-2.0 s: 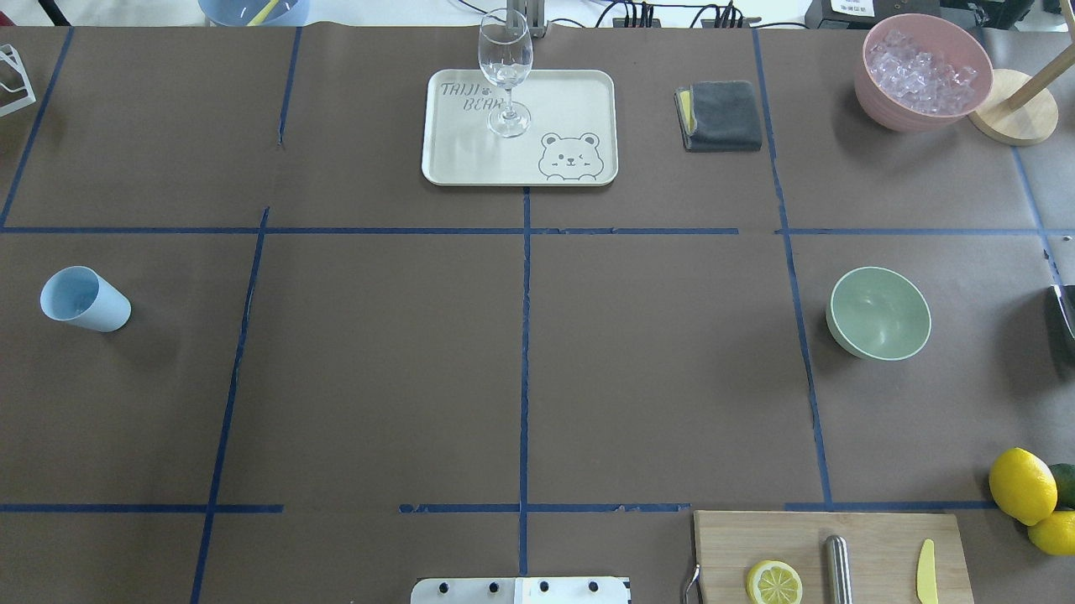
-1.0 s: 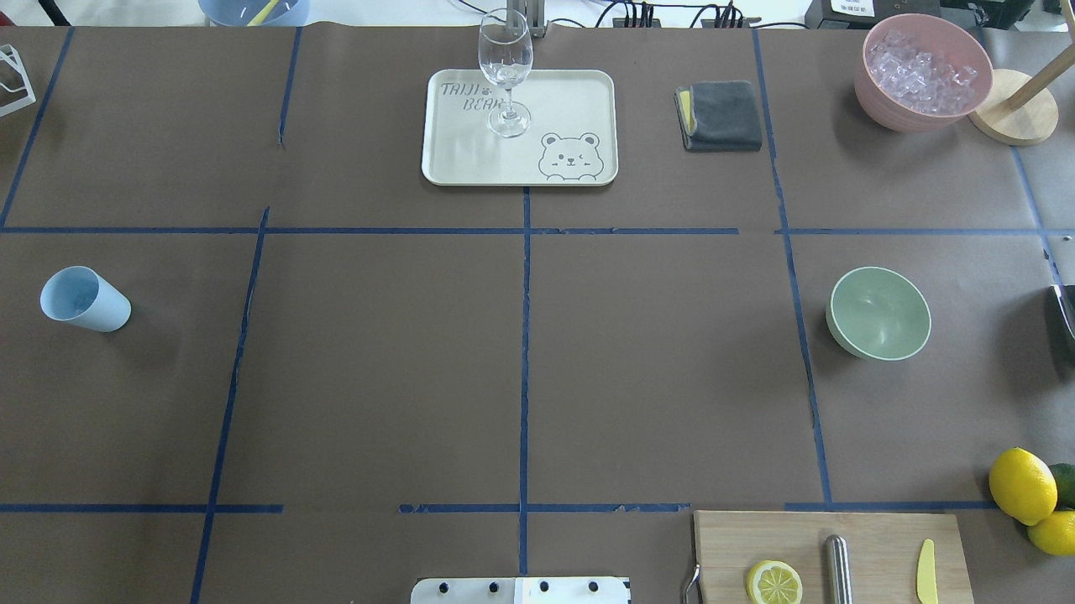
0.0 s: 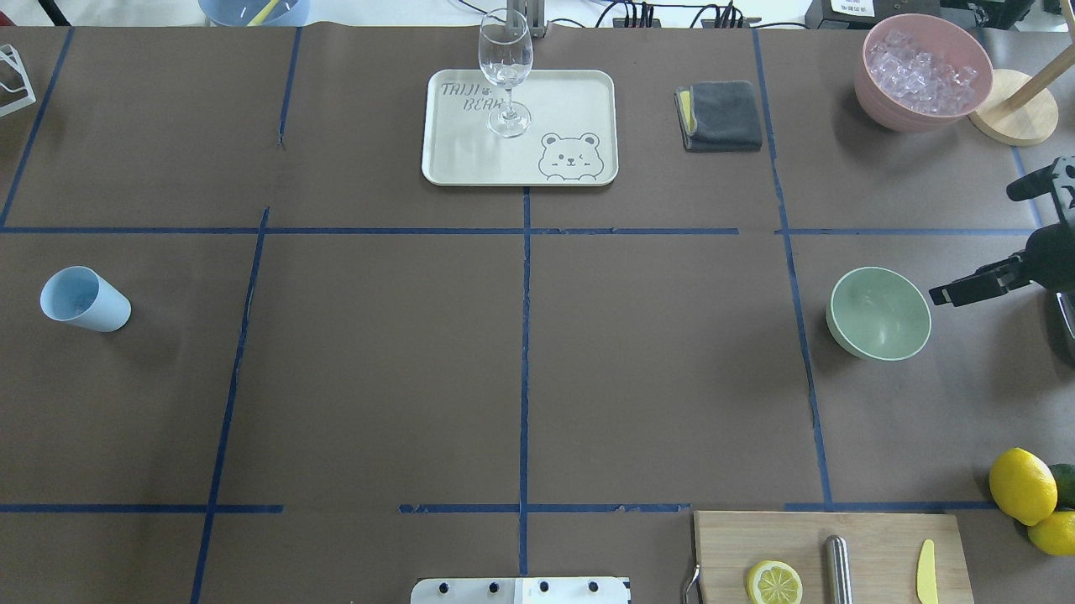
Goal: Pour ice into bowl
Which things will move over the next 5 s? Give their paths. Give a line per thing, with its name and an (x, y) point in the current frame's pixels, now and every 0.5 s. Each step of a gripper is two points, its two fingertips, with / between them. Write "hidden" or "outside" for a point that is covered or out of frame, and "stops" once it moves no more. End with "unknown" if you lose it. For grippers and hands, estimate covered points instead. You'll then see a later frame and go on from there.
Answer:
green bowl: (878, 314) (878, 314) (878, 314) (806, 295) (703, 268) (577, 264) (417, 290) (387, 323) stops
robot's right gripper: (930, 296)/(977, 275) (880, 298)/(930, 280) (886, 304)/(923, 290) (892, 299)/(894, 298) (795, 261)/(798, 261) (613, 261)/(616, 261) (471, 291)/(474, 291) (427, 322)/(432, 322) (400, 298)/(450, 302) (521, 202)/(587, 203) (832, 131)/(888, 113)

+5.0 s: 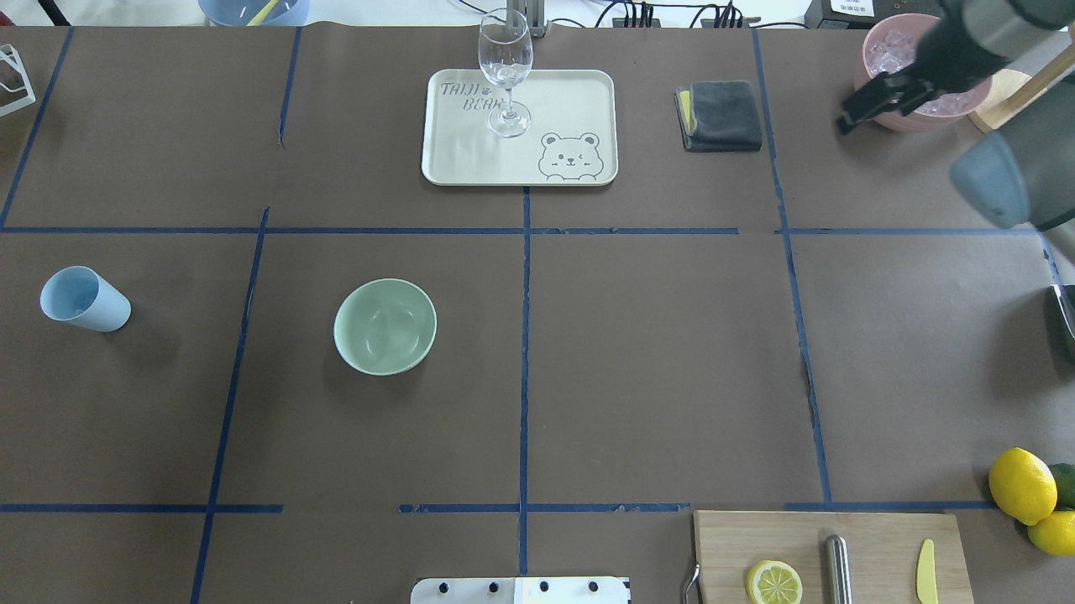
robot's left gripper: outside outside outside outside/(18, 228) outside/(63, 275) (13, 298)/(81, 305) (29, 312)/(95, 317) (54, 303)/(118, 308) (58, 305)/(121, 308) (61, 303)/(119, 302) (50, 294)/(107, 290)
robot's right gripper: (832, 131)/(888, 113) outside outside outside outside outside outside outside stops

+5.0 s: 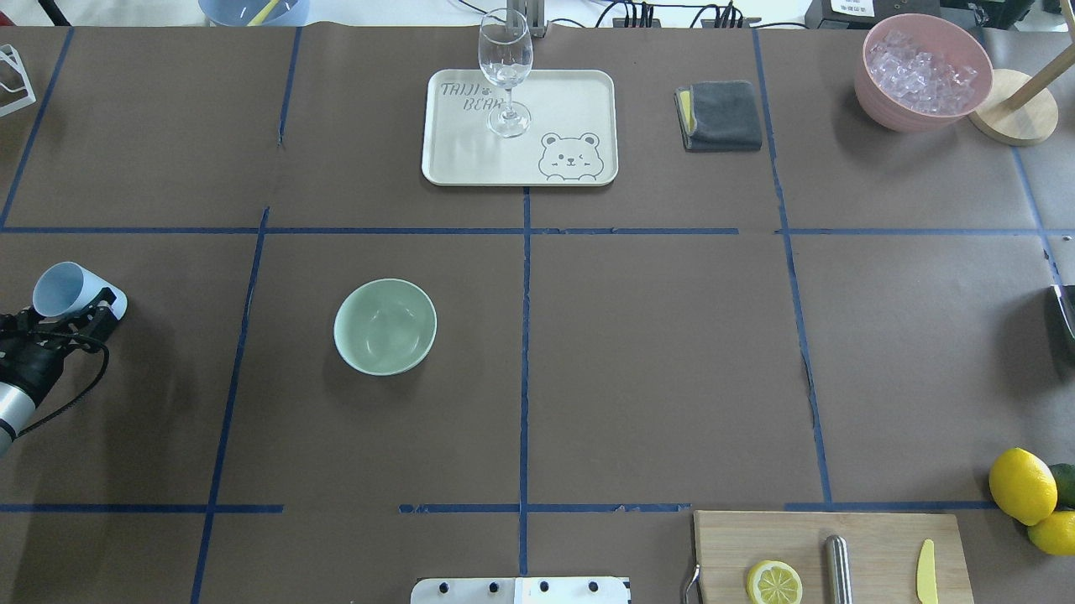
light blue cup: (79, 294) (85, 290) (91, 285) (101, 279) (144, 257) (217, 240) (286, 241) (315, 264) (324, 271) stops
small batch of ice cubes: hidden hidden hidden hidden (152, 267) (218, 247) (281, 248) (311, 270) hidden hidden (385, 314)
robot's left gripper: (50, 294)/(107, 290) (56, 292)/(113, 289) (66, 292)/(119, 289) (88, 275)/(134, 280) (124, 242)/(175, 263) (207, 218)/(255, 245) (262, 212)/(301, 245) (297, 232)/(322, 267) (319, 240)/(330, 275) (329, 249)/(326, 279) (340, 249)/(326, 275)

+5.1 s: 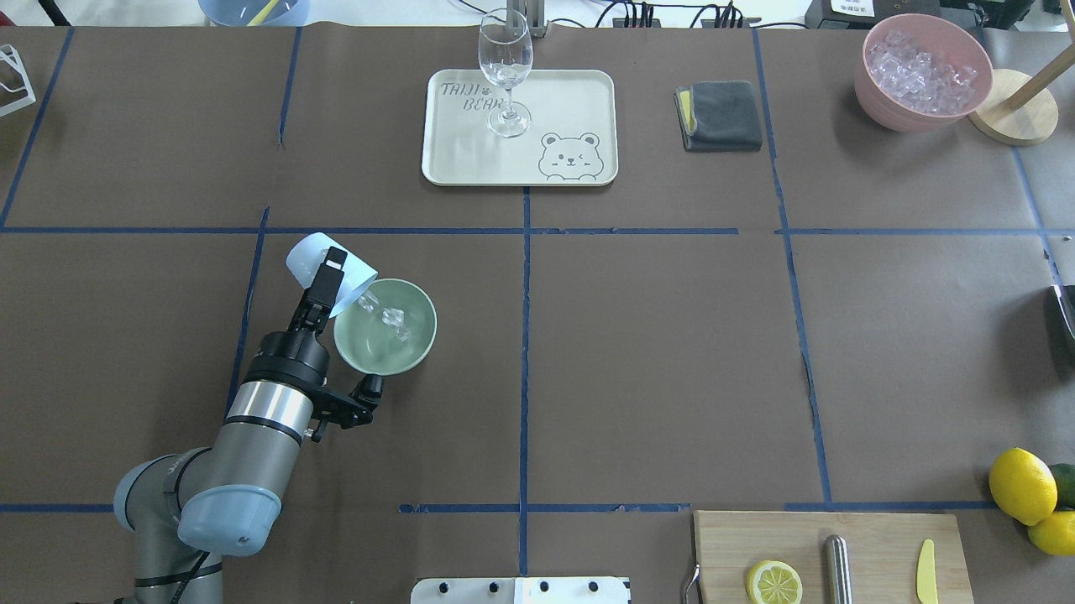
light blue cup: (331, 273) (331, 273) (333, 271) (340, 279) (349, 291) (346, 301) (278, 295) (211, 288) (162, 288) (128, 293) (94, 297)
small batch of ice cubes: (385, 314) (392, 332) stops
robot's left gripper: (341, 249)/(326, 275) (341, 250)/(325, 275) (341, 249)/(326, 274) (339, 236)/(340, 266) (337, 241)/(370, 277) (346, 279)/(395, 305) (329, 283)/(377, 300) (201, 278)/(249, 289) (90, 281)/(137, 284) (45, 283)/(95, 284) (62, 294)/(110, 296)

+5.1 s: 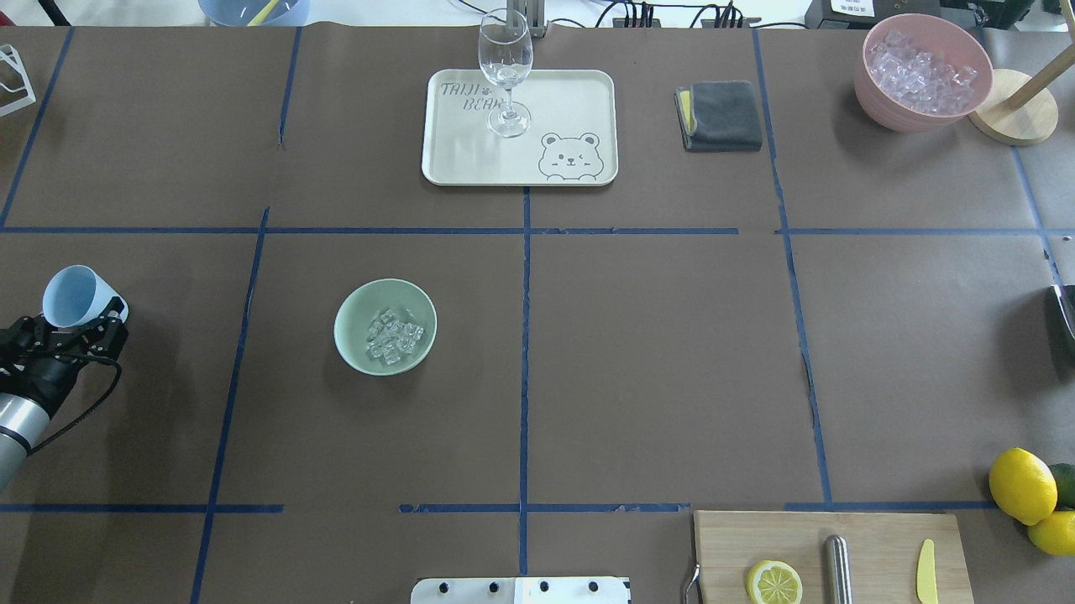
robot's left gripper: (68, 297)/(115, 299) (67, 301)/(121, 304) (29, 286)/(94, 294) outside/(61, 240) outside outside outside outside outside stops
robot's right gripper: outside outside outside outside outside outside outside (925, 178)/(978, 160) (728, 201)/(784, 189) (539, 239)/(607, 232) (412, 254)/(479, 253)

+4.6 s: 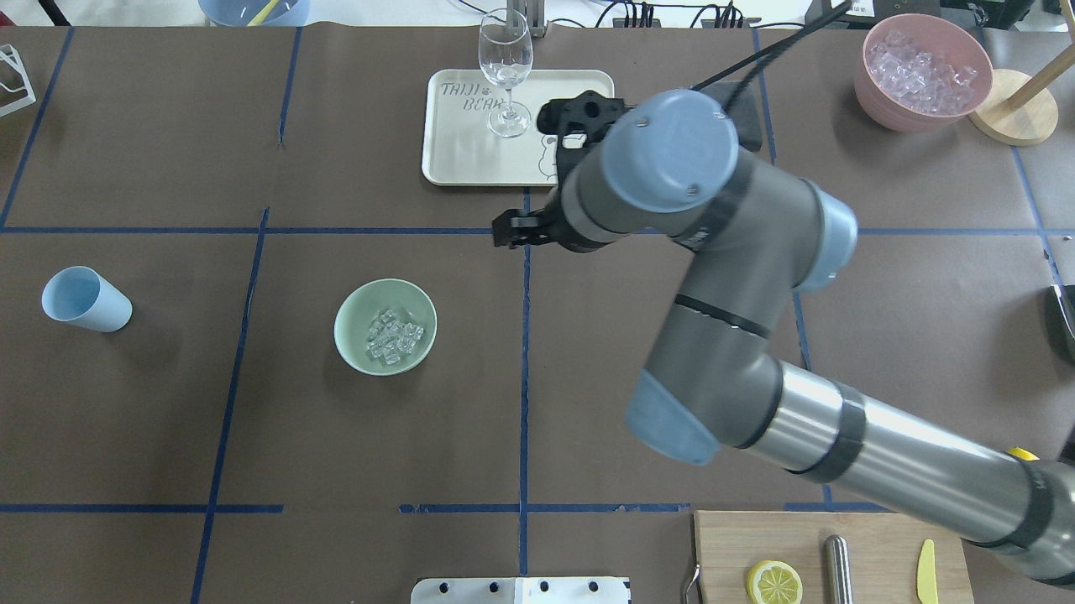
green bowl: (385, 327) (385, 327) (385, 327) (385, 327) (387, 330) (389, 321) (433, 268) (662, 245) (775, 270) (868, 302) (878, 308)
small batch of ice cubes: (393, 337) (393, 337) (393, 337) (393, 337) (396, 340) (399, 332) (438, 284) (654, 260) (762, 283) (851, 313) (861, 318)
robot's right gripper: (517, 241)/(586, 235) (406, 259)/(471, 258) (405, 305)/(462, 301) (414, 325)/(465, 321) (434, 329)/(441, 328) (439, 311)/(443, 310) (527, 249)/(530, 249) (705, 230)/(709, 229) (865, 263)/(867, 262) (908, 291)/(910, 290) (901, 293)/(921, 284)

